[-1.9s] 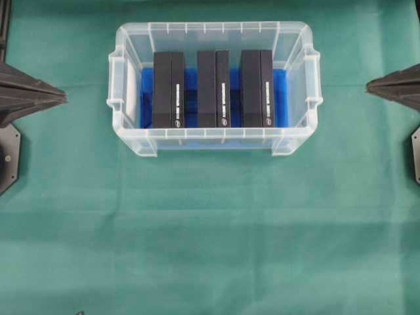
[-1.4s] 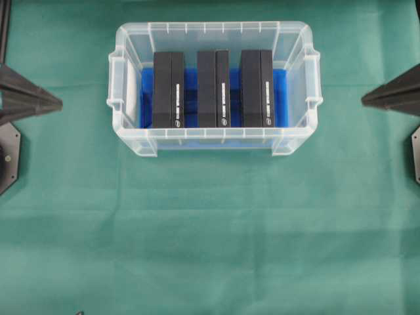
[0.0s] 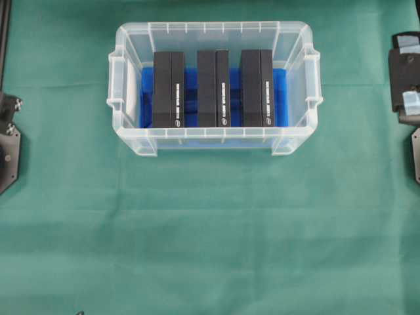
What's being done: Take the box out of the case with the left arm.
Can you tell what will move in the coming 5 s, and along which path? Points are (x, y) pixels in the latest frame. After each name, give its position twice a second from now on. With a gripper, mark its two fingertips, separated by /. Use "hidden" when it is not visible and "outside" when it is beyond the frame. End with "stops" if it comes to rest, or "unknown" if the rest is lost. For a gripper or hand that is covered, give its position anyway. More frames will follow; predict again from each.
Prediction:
robot's left gripper: (3, 117)/(4, 117) (2, 107)/(3, 107) outside outside/(11, 66) outside/(27, 66) outside/(34, 66) (32, 57)/(85, 59) (100, 47)/(154, 51) (167, 50)/(221, 56) (184, 53)/(238, 60) (186, 56)/(240, 62)
robot's right gripper: (417, 120)/(417, 118) (418, 119)/(418, 117) (418, 118)/(418, 116) (417, 115)/(417, 113) (417, 115)/(417, 113) (417, 115)/(418, 113) (417, 114)/(417, 111) (417, 110)/(417, 108) stops

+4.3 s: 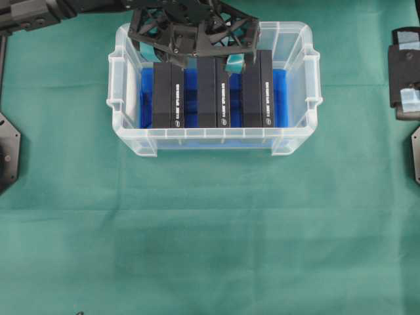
robot's left gripper: (182, 54)/(236, 61) (185, 55)/(239, 62) (188, 56)/(242, 62) (190, 57)/(244, 63) (191, 58)/(244, 64) (191, 58)/(244, 64) (192, 61)/(244, 67) (191, 73)/(239, 79) (194, 75)/(240, 79) (190, 80)/(234, 83) (190, 83)/(234, 87)
robot's right gripper: (417, 110)/(417, 107) (415, 110)/(415, 107) (413, 110)/(414, 108) (413, 110)/(413, 108) (413, 110)/(413, 108) (413, 110)/(413, 108) (414, 111)/(414, 109) (410, 112)/(410, 110) (408, 112)/(408, 110) (405, 112)/(406, 110) (400, 112)/(400, 110)

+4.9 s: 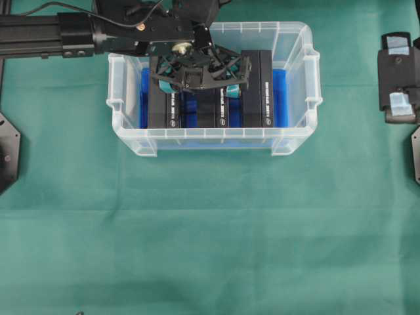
black camera box: (213, 94) (212, 94) (211, 94) (217, 87) (215, 73) (206, 61) (205, 59) (204, 59) (204, 58) (205, 58) (209, 69)
robot's left gripper: (190, 84)/(233, 88) (199, 85)/(227, 86) (201, 84)/(229, 85) (206, 70)/(236, 71) (203, 49)/(237, 50) (189, 32)/(227, 32) (188, 29)/(226, 30) (188, 29)/(225, 29) (187, 29)/(225, 29) (189, 28)/(225, 28) (192, 39)/(229, 39)

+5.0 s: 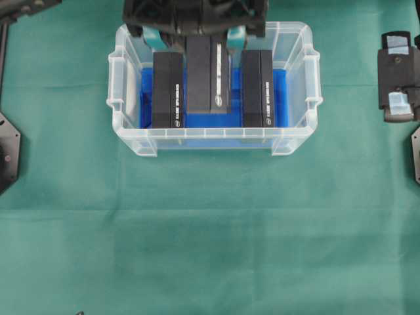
black camera box: (209, 70) (215, 153) (216, 193) (212, 210) (210, 214) (211, 217) (213, 217) (216, 213) stops
robot's left gripper: (192, 40)/(229, 40) (200, 123)/(238, 125) (200, 182)/(238, 186) (203, 193)/(236, 197) (201, 206)/(230, 207) (197, 207)/(225, 208) (199, 209)/(227, 211) (190, 210)/(236, 213) (198, 202)/(248, 204) (186, 186)/(241, 190) (117, 178)/(168, 183)

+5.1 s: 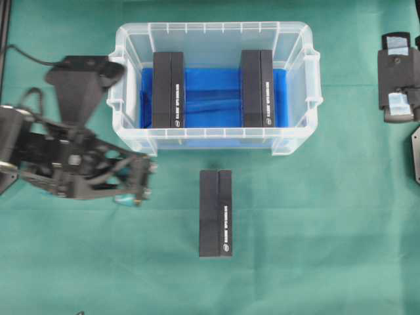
robot's left gripper: (102, 177)/(152, 183) (35, 170)/(82, 179) (31, 114)/(79, 120) (26, 68)/(74, 70) (28, 69)/(76, 70) (83, 66)/(133, 69) (149, 65)/(200, 71) (147, 66)/(199, 72) (147, 66)/(198, 73) stops

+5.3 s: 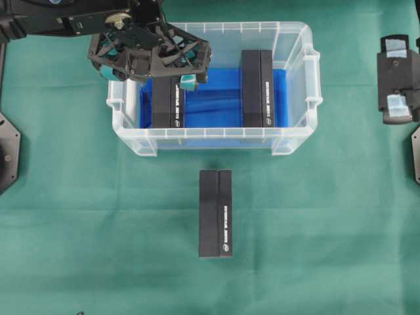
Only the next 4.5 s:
black camera box: (169, 95) (169, 95) (171, 95) (171, 95) (168, 92) (164, 88) (160, 83) (157, 78) (155, 73) (154, 70)
robot's left gripper: (141, 71)/(192, 77) (141, 82)/(188, 88) (153, 90)/(197, 94) (160, 91)/(188, 94) (160, 91)/(187, 93) (150, 87)/(178, 88) (142, 61)/(175, 61) (134, 44)/(169, 43) (131, 41)/(167, 40) (131, 41)/(166, 40)

